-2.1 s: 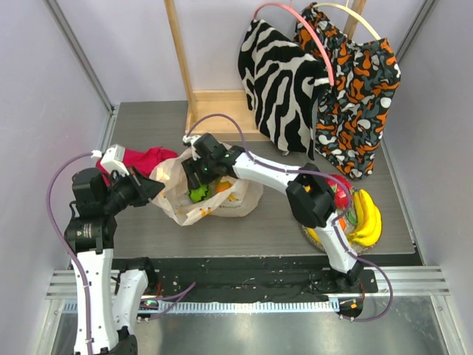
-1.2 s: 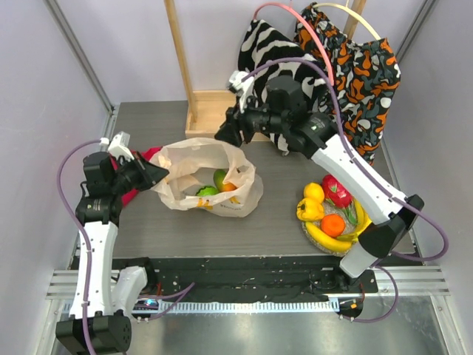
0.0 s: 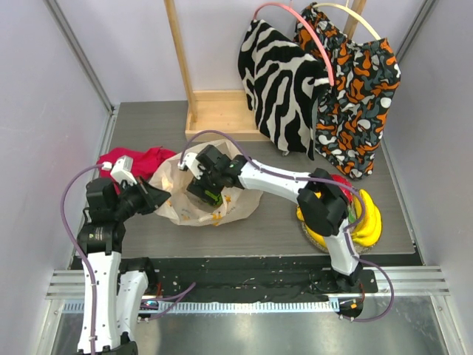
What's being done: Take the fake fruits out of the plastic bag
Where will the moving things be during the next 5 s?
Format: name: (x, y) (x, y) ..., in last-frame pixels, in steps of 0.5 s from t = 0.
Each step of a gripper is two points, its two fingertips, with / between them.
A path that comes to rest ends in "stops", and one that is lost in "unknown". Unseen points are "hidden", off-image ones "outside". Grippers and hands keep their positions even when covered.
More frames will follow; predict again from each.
translucent plastic bag: (208, 185) (208, 186) (209, 188) (209, 183) (209, 182) (209, 182) (210, 183) (210, 190) (211, 197) (211, 191) (213, 187)
small green toy watermelon: (211, 197) (210, 193) (212, 163) (311, 159) (345, 207) (359, 214) (358, 213) hidden hidden (358, 213) (358, 213)
robot's left gripper: (169, 193)/(169, 193) (168, 192)/(168, 192) (168, 185)/(168, 185) (166, 175)/(167, 175) (166, 174)/(166, 174) (166, 173)/(166, 173) (170, 179)/(170, 179) (170, 184)/(170, 184) (172, 192)/(172, 191) (174, 196)/(174, 196) (175, 198)/(175, 198)
robot's right gripper: (205, 199)/(214, 180) (209, 202)/(217, 185) (189, 161)/(200, 140) (303, 170)/(320, 154) (340, 221)/(356, 204) (346, 218)/(363, 199) (286, 184)/(296, 156) (195, 189)/(198, 168) (243, 222)/(247, 203) (225, 195)/(235, 176) (219, 183)/(231, 167)

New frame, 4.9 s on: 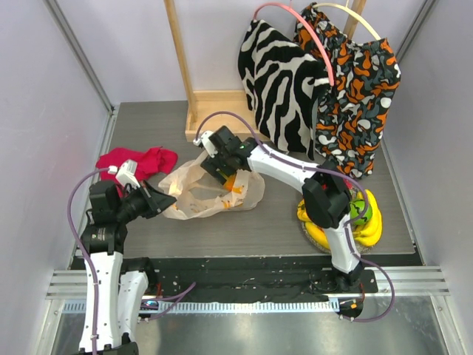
translucent plastic bag: (213, 187) (213, 186) (212, 185) (211, 176) (211, 176) (211, 176) (212, 178) (213, 181) (221, 188) (222, 183) (223, 183)
green and orange mango: (226, 177) (225, 180) (204, 159) (312, 178) (335, 208) (333, 210) (333, 210) hidden (333, 210) hidden hidden
bunch of dark red grapes: hidden hidden hidden hidden hidden hidden hidden hidden (251, 201) hidden (253, 190)
robot's left gripper: (175, 198)/(175, 198) (175, 196)/(175, 196) (176, 187)/(176, 187) (173, 177)/(173, 177) (172, 176)/(172, 176) (172, 176)/(172, 176) (175, 179)/(175, 179) (175, 181)/(175, 181) (177, 187)/(177, 187) stops
robot's right gripper: (219, 179)/(232, 162) (221, 186)/(231, 173) (200, 167)/(207, 152) (303, 174)/(316, 161) (327, 214)/(339, 201) (325, 216)/(341, 197) (265, 170)/(277, 145) (219, 190)/(225, 178) (254, 204)/(262, 189) (245, 194)/(256, 177) (251, 187)/(251, 187)

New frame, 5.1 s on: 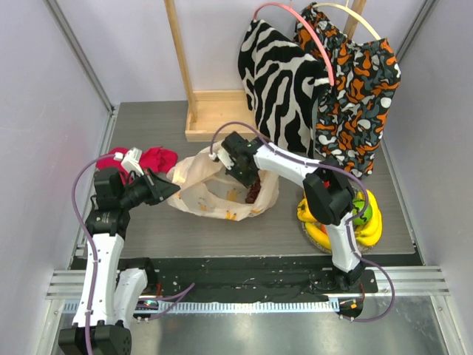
translucent plastic bag: (223, 183) (215, 179) (217, 176) stops
bunch of dark red grapes: (253, 190) (225, 185) (253, 175) (328, 177) (337, 185) (353, 184) (354, 203) (356, 202) stops
robot's left gripper: (178, 186)/(178, 186) (177, 181)/(177, 181) (172, 175)/(173, 175) (169, 169)/(169, 169) (168, 169)/(168, 169) (168, 169)/(168, 169) (168, 169)/(168, 169) (168, 170)/(171, 169) (164, 172)/(176, 167) (154, 147)/(174, 146) (151, 138)/(172, 138)
robot's right gripper: (248, 185)/(248, 185) (213, 172)/(213, 172) (239, 150)/(239, 150) (321, 159)/(321, 159) (342, 166)/(342, 166) (354, 165)/(354, 165) (347, 195)/(347, 194) (341, 199)/(352, 185) (334, 179)/(356, 160) (334, 145)/(362, 141) (337, 142)/(366, 141)

